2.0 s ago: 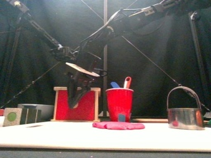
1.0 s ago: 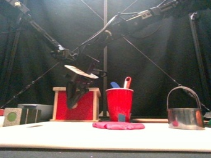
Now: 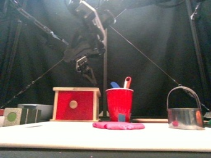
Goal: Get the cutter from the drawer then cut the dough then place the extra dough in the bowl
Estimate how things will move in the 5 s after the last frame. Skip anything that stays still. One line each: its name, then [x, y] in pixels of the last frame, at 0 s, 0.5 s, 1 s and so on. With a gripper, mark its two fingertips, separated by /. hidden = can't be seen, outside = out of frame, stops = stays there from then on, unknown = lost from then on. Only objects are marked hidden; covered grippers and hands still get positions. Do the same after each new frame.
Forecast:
left gripper: [96, 84]/[95, 84] [103, 69]/[102, 70] [102, 55]/[102, 57] [98, 45]/[98, 47] [93, 33]/[93, 35] [92, 35]/[91, 37] [90, 44]/[89, 46] [88, 49]/[87, 52] [84, 55]/[83, 57] [80, 61]/[79, 63] [78, 63]/[77, 66]
right gripper: [64, 59]/[66, 61] [102, 50]/[104, 52] [129, 44]/[131, 46] [141, 41]/[142, 44] [143, 41]/[145, 44] [156, 53]/[157, 55] [178, 61]/[177, 63] [183, 64]/[178, 73] [184, 79]/[176, 89] [187, 92]/[179, 99] [184, 96]/[178, 100]

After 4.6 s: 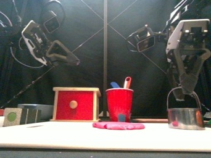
round metal cutter with handle: [185, 112] [183, 111] [181, 110] [150, 96] [132, 94] [122, 102] [120, 104] [119, 106] stops
left gripper: [79, 62]/[78, 64] [78, 63]/[77, 66] [76, 65]/[75, 68] [76, 67]/[74, 69] [74, 69]/[73, 72] [72, 72]/[71, 75] [71, 74]/[70, 77] [70, 75]/[69, 78] [73, 72]/[71, 75] [80, 61]/[79, 63] [87, 50]/[86, 52]
right gripper: [188, 94]/[180, 100] [183, 96]/[178, 100] [177, 99]/[176, 99] [147, 85]/[146, 86] [129, 83]/[129, 85] [120, 91]/[120, 92] [117, 93]/[117, 95] [116, 95]/[117, 97] [115, 88]/[115, 91] [114, 65]/[112, 74] [113, 42]/[109, 57]

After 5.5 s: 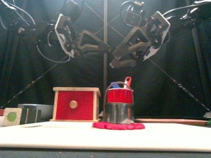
left gripper: [111, 48]/[110, 51] [101, 37]/[100, 40] [98, 42]/[99, 49] [104, 54]/[106, 64] [108, 77]/[109, 85] [114, 95]/[112, 100] [114, 95]/[112, 100] [113, 93]/[111, 98] [111, 98]/[110, 100] stops
right gripper: [114, 55]/[110, 66] [126, 40]/[121, 53] [130, 51]/[126, 64] [129, 64]/[127, 75] [129, 72]/[126, 82] [128, 86]/[125, 93] [124, 95]/[123, 100] [121, 97]/[122, 100] [121, 97]/[122, 100] stops

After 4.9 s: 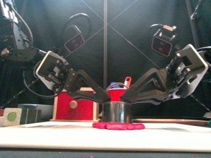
round metal cutter with handle: [117, 107] [117, 108] [117, 109] [117, 110] [117, 111] [117, 111] [117, 112] [117, 112] [116, 111] [115, 109] [114, 107]
left gripper: [110, 99]/[109, 101] [110, 100]/[109, 102] [110, 102]/[109, 103] [110, 103]/[109, 105] [110, 104]/[109, 106] [111, 105]/[110, 106] [111, 105]/[110, 107] [111, 105]/[110, 107] [111, 105]/[110, 106] [110, 103]/[108, 105] [108, 102]/[107, 104]
right gripper: [120, 98]/[121, 101] [120, 99]/[120, 102] [119, 101]/[120, 103] [119, 102]/[120, 104] [119, 103]/[120, 105] [119, 104]/[120, 106] [119, 104]/[120, 106] [118, 104]/[119, 106] [118, 104]/[119, 106] [117, 102]/[118, 104] [115, 101]/[117, 103]

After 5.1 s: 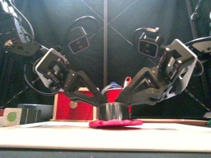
round metal cutter with handle: [113, 107] [110, 106] [107, 106] [105, 106] [106, 108] [107, 109] stops
flat pink dough: [116, 123] [112, 123] [108, 123] [106, 123] [106, 124] [107, 125] stops
left gripper: [107, 102]/[106, 104] [104, 101]/[103, 103] [101, 101]/[100, 103] [97, 100]/[96, 102] [93, 98]/[92, 100] [89, 96]/[87, 99] [88, 96]/[86, 99] [91, 110]/[90, 114] [93, 119]/[91, 121] stops
right gripper: [115, 100]/[116, 102] [113, 100]/[114, 102] [111, 101]/[113, 102] [109, 98]/[110, 101] [107, 93]/[107, 98] [106, 87]/[105, 95] [105, 84]/[103, 92] [106, 85]/[104, 92] [106, 85]/[105, 91] [107, 88]/[105, 93] [107, 91]/[105, 94]

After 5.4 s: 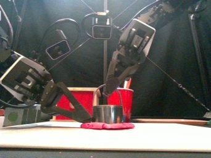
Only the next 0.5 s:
round metal cutter with handle: [108, 108] [105, 97]
flat pink dough: [107, 126] [105, 116]
right gripper: [107, 93]/[105, 96] [105, 85]/[104, 87]

